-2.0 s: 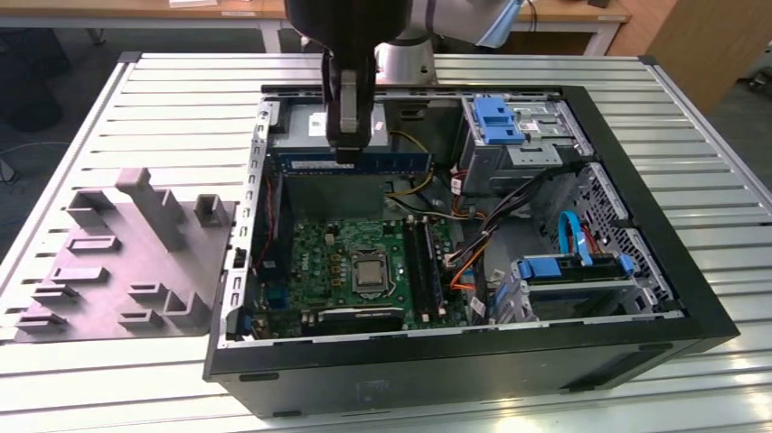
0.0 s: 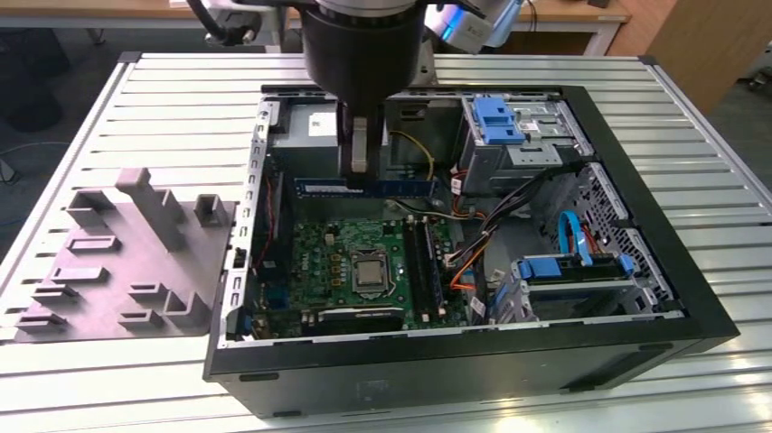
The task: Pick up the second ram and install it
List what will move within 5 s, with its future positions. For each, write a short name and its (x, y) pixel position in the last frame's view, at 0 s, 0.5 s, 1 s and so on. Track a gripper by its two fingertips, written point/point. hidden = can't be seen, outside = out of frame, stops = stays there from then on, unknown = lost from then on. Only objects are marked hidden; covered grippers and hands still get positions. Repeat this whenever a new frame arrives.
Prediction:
blue RAM stick: (364, 188) (365, 194) (366, 200) (368, 206) (369, 210) (372, 215) stops
gripper: (360, 194)/(360, 196) (361, 200)/(361, 202) (362, 205)/(362, 207) (363, 211)/(363, 212) (364, 216)/(364, 217) (368, 220)/(367, 221) stops

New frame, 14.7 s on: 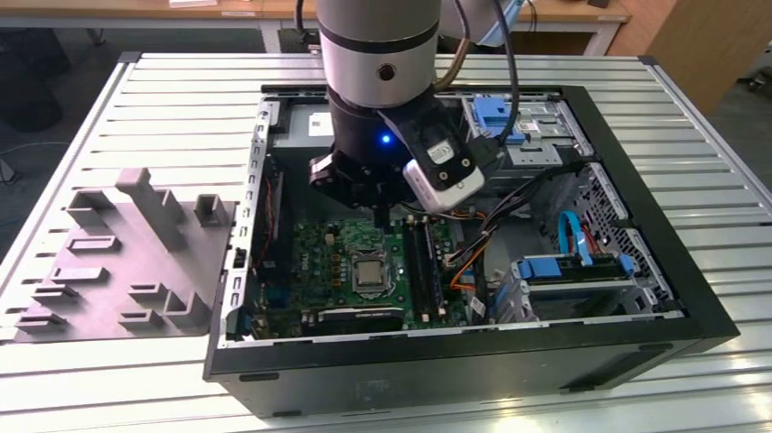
blue RAM stick: (381, 231) (387, 230) (395, 230) (404, 230) (407, 231) (410, 232) (412, 233) (415, 235) (418, 236) stops
gripper: (385, 229)/(383, 229) (390, 227)/(388, 227) (398, 227)/(396, 227) (406, 227)/(405, 227) (411, 226)/(410, 226) (414, 226)/(413, 226) (416, 228)/(414, 228) (416, 231)/(414, 231) (420, 233)/(418, 233) stops

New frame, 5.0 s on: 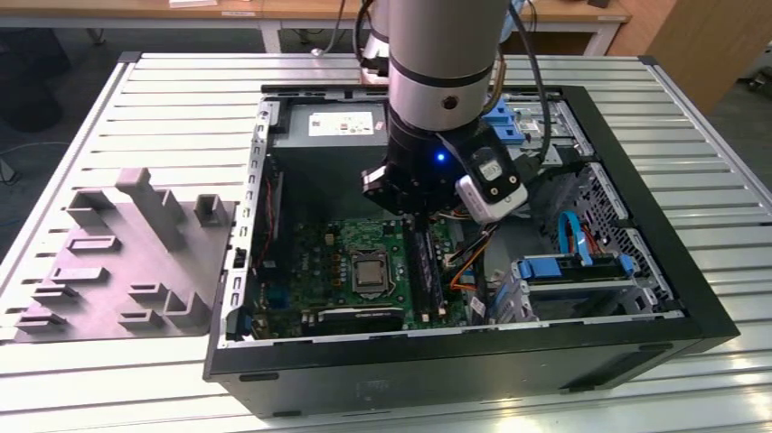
blue RAM stick: (422, 238) (424, 240) (426, 243) (426, 243) (426, 244) (426, 246) (425, 249) (424, 251) stops
gripper: (423, 233)/(422, 233) (425, 234)/(424, 234) (427, 236)/(425, 236) (427, 237)/(425, 237) (426, 238)/(425, 238) (426, 240)/(425, 240) (425, 243)/(424, 243) (423, 245)/(422, 245) (422, 247)/(421, 247) stops

